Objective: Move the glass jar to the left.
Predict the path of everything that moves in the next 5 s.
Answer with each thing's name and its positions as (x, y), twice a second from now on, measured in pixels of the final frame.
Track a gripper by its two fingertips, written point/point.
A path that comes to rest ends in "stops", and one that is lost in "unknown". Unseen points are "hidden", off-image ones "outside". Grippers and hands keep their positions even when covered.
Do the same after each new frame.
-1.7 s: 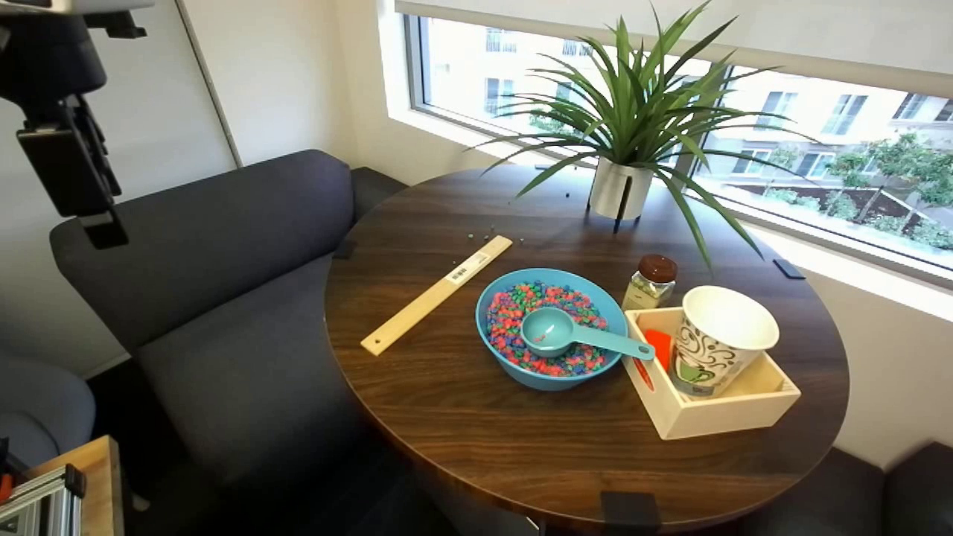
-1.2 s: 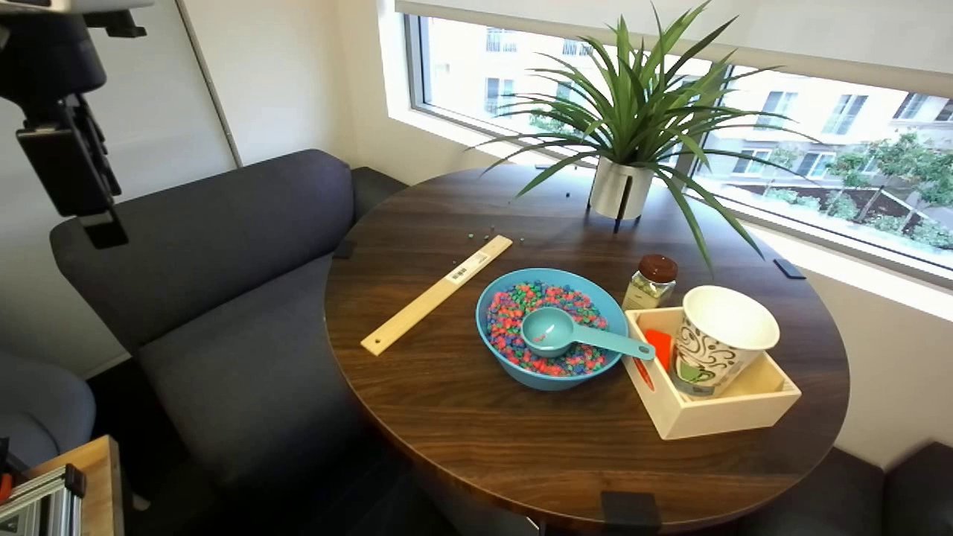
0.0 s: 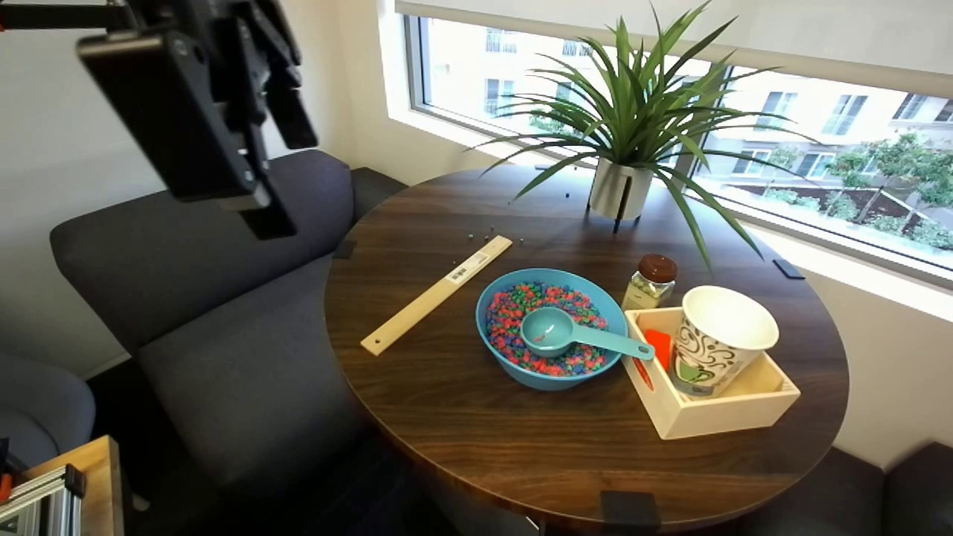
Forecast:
gripper: (276, 236)/(297, 155) (298, 228)/(318, 147) (455, 330)/(469, 228) (490, 345)/(501, 243) (601, 292)/(578, 205) (649, 262)/(596, 210) (646, 256)/(590, 213) (662, 259)/(602, 218) (682, 263)/(622, 228) (686, 280)/(631, 244) (676, 294)/(629, 260)

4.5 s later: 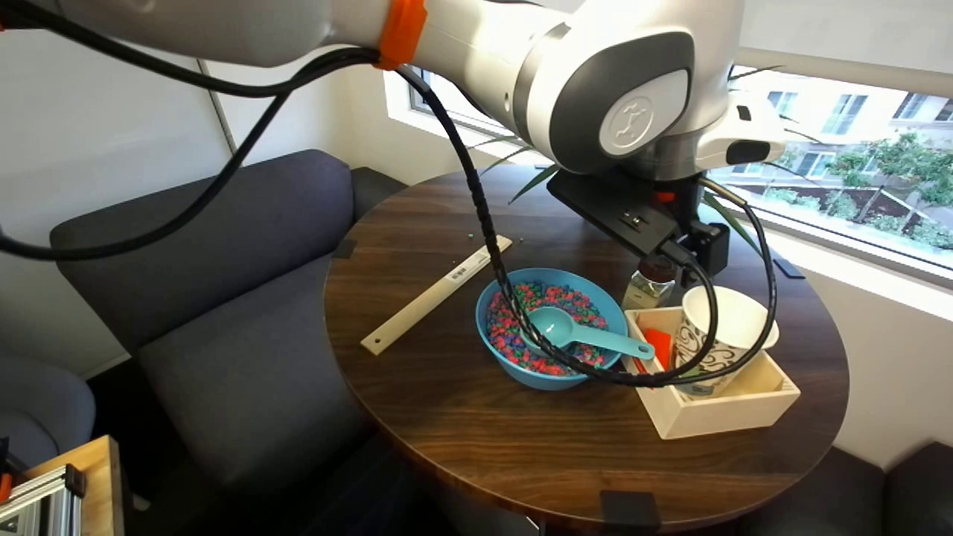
glass jar with brown lid: (649, 287) (649, 287) (649, 287) (648, 280) (641, 266) (588, 205) (540, 160) (503, 157) (467, 153) (437, 159) (434, 170)
gripper: (686, 281)/(632, 245) (675, 294)/(628, 260) (665, 297)/(624, 266) (663, 294)/(635, 274) (665, 259)/(636, 242) (624, 186)/(594, 173) (540, 145)/(511, 136) (475, 138)/(446, 133) (473, 138)/(444, 133) (450, 151)/(422, 149) (449, 162)/(423, 159)

